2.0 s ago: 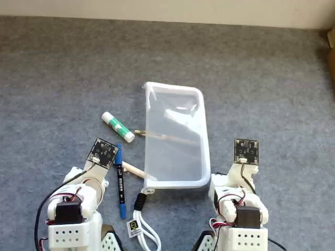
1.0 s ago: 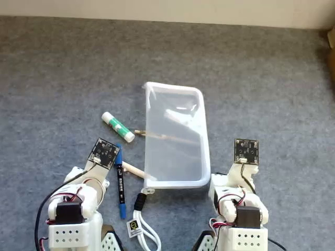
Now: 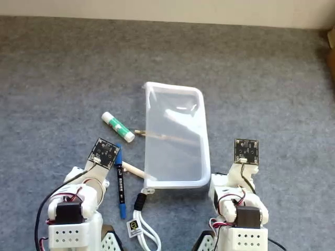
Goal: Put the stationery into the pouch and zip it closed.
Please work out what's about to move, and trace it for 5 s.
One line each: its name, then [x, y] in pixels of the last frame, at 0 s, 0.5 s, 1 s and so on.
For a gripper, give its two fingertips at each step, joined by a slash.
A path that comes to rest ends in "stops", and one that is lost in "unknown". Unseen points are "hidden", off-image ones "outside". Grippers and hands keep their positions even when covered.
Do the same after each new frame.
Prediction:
translucent zipper pouch: [176, 136] [176, 136] [176, 136] [176, 136] [176, 136] [176, 136] [175, 135] [173, 134] [176, 132] [182, 125] [189, 120]
left gripper: [94, 175]/[98, 177] [88, 173]/[93, 174] [83, 171]/[88, 172] [80, 169]/[85, 170] stops
right gripper: [215, 174]/[219, 173] [204, 168]/[208, 167] [192, 162]/[196, 161] [179, 165]/[184, 163] [161, 180]/[172, 177] [144, 195]/[159, 190] [137, 201]/[149, 196] [138, 203]/[145, 200] [149, 198]/[155, 195] [162, 188]/[168, 185] [178, 179]/[186, 176]

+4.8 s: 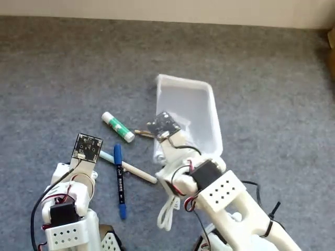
translucent zipper pouch: [187, 121] [192, 118] [192, 118] [192, 112] [192, 105] [193, 99] [193, 98] [194, 98] [195, 99] [195, 99] [191, 96]
left gripper: [80, 169]/[85, 170] [80, 169]/[85, 170] [80, 169]/[85, 170] [80, 169]/[85, 170] [80, 169]/[85, 170] [80, 169]/[85, 170] [80, 169]/[85, 170] [80, 169]/[85, 170] [80, 169]/[85, 170] [80, 169]/[85, 170] [83, 160]/[96, 162]
right gripper: [170, 184]/[176, 181] [189, 173]/[201, 169] [172, 178]/[184, 172] [170, 169]/[180, 165] [169, 161]/[178, 158] [165, 157]/[177, 153] [164, 160]/[179, 155] [174, 161]/[183, 158] [175, 164]/[185, 161] [176, 170]/[184, 166] [173, 161]/[179, 158]

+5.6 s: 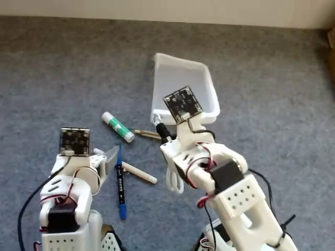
translucent zipper pouch: [184, 91] [182, 98] [181, 103] [179, 107] [178, 110] [172, 111] [167, 111] stops
left gripper: [88, 140]/[119, 145] [98, 128]/[140, 136] [104, 127]/[147, 136] [108, 128]/[151, 139] [112, 130]/[152, 140] [115, 131]/[142, 138] [99, 129]/[127, 131] [86, 128]/[120, 126] stops
right gripper: [165, 141]/[171, 138] [164, 146]/[171, 141] [162, 151]/[169, 147] [159, 158]/[166, 153] [158, 163]/[165, 158] [160, 168]/[166, 163] [159, 167]/[167, 161] [148, 168]/[163, 159] [140, 173]/[155, 165] [141, 177]/[148, 172] [138, 165]/[144, 161]

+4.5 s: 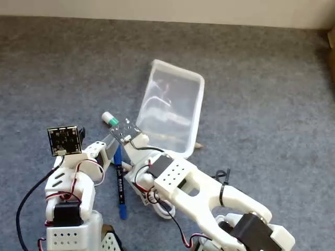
translucent zipper pouch: [167, 110] [168, 109] [175, 107] [177, 108] [177, 109] [179, 111] [177, 112] [175, 113] [175, 113] [175, 116] [167, 116]
left gripper: [84, 128]/[120, 125] [84, 128]/[121, 126] [87, 131]/[126, 132] [96, 135]/[134, 138] [102, 137]/[140, 142] [107, 138]/[144, 143] [112, 140]/[146, 149] [118, 144]/[149, 154] [114, 142]/[146, 151] [115, 141]/[144, 148] [119, 139]/[131, 142]
right gripper: [141, 177]/[148, 172] [138, 165]/[144, 161] [141, 155]/[148, 151] [144, 159]/[151, 155] [145, 159]/[152, 155] [145, 166]/[152, 162] [144, 167]/[151, 163] [143, 166]/[151, 162] [144, 169]/[151, 165] [149, 176]/[156, 171] [160, 171]/[167, 167]

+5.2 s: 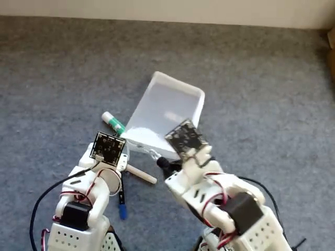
translucent zipper pouch: [164, 117] [162, 116] [161, 116] [160, 115] [160, 113] [162, 111] [164, 109] [167, 107] [169, 109] [165, 111] [158, 115]
blue and black marker: [120, 181] [120, 181] [120, 181] [121, 181] [124, 180] [128, 179] [124, 182] [120, 186] stops
left gripper: [121, 138]/[126, 140] [119, 138]/[124, 140] [117, 139]/[122, 141] [117, 139]/[122, 141] [117, 139]/[122, 141] [115, 138]/[124, 140] [110, 137]/[128, 139] [105, 136]/[132, 138] [102, 136]/[133, 138] [102, 134]/[129, 136] [112, 136]/[119, 138]
right gripper: [164, 169]/[171, 165] [161, 171]/[169, 165] [154, 174]/[165, 167] [143, 179]/[157, 170] [144, 175]/[154, 169] [147, 171]/[154, 167] [150, 167]/[157, 162] [154, 163]/[160, 158] [157, 165]/[163, 160] [152, 175]/[159, 169] [151, 180]/[158, 175]

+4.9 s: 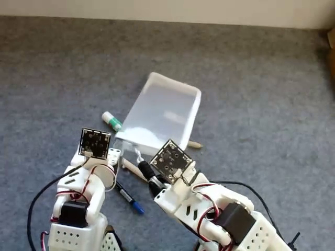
translucent zipper pouch: [159, 116] [154, 114] [152, 113] [151, 111] [148, 109] [145, 107] [148, 114] [153, 120] [158, 120] [147, 115] [132, 109]
left gripper: [111, 136]/[120, 138] [112, 136]/[117, 138] [112, 136]/[117, 138] [111, 133]/[115, 135] [107, 128]/[112, 131] [104, 123]/[108, 126] [107, 116]/[112, 118] [109, 113]/[121, 115] [109, 116]/[134, 122] [101, 112]/[120, 117] [92, 107]/[98, 109]
right gripper: [150, 183]/[157, 177] [156, 172]/[163, 166] [171, 165]/[178, 160] [185, 163]/[192, 157] [194, 161]/[202, 155] [204, 159]/[211, 154] [207, 151]/[215, 145] [205, 144]/[214, 138] [198, 140]/[206, 135] [204, 138]/[223, 135] [213, 137]/[246, 135]

